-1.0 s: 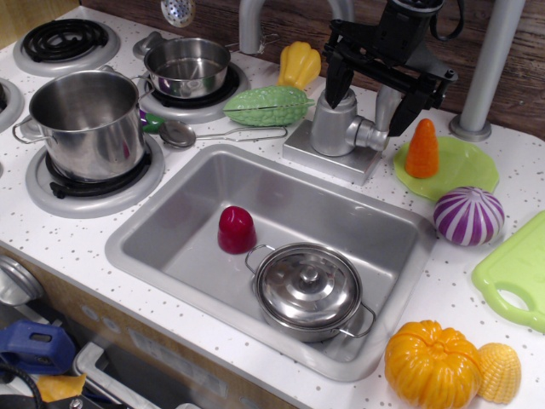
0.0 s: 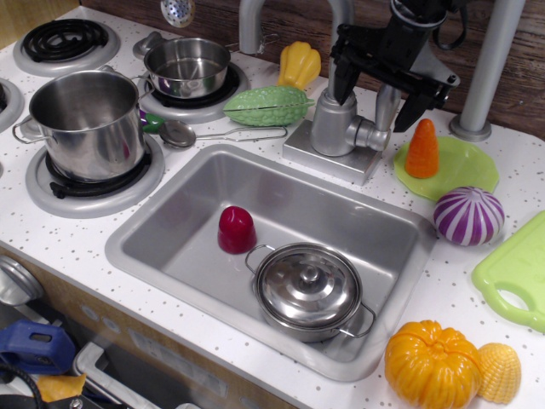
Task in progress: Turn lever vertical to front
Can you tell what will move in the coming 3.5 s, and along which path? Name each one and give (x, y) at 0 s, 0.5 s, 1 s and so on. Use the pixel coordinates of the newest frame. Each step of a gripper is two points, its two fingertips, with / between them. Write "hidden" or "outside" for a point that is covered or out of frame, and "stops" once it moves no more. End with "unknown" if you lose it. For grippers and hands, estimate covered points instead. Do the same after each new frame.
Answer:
silver faucet lever: (384, 112) (384, 112) (384, 112) (382, 116) (375, 131) (371, 144) (367, 153) (365, 156)
black gripper: (339, 103)/(398, 131) (356, 98)/(413, 125) (370, 97)/(416, 119) (373, 100)/(400, 113) (357, 124)/(388, 138) (352, 146)/(383, 158) (350, 158)/(380, 168) (347, 162)/(377, 172)

